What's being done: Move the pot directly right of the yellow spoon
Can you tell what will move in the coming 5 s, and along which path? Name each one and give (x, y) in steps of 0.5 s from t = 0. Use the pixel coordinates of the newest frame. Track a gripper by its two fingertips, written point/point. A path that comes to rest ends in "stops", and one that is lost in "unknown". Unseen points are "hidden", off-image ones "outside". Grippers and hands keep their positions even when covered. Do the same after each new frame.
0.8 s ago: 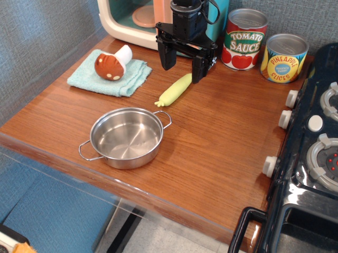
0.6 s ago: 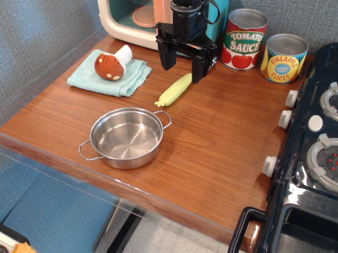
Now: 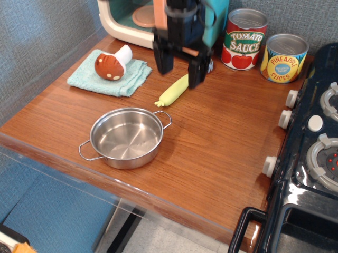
silver two-handled pot: (126, 138) (126, 138) (126, 138) (126, 138) (149, 119) (182, 96) (217, 86) (220, 90) (224, 95) stops
black robot gripper: (164, 73)/(193, 87) (151, 111)/(179, 136) (136, 142)/(161, 168) (137, 155)/(153, 177) (166, 137)/(175, 150) (203, 114)/(207, 119) (233, 98)/(240, 105) (231, 93)/(245, 103) (229, 87)/(250, 101) (214, 81)/(243, 100) (211, 80)/(242, 100)

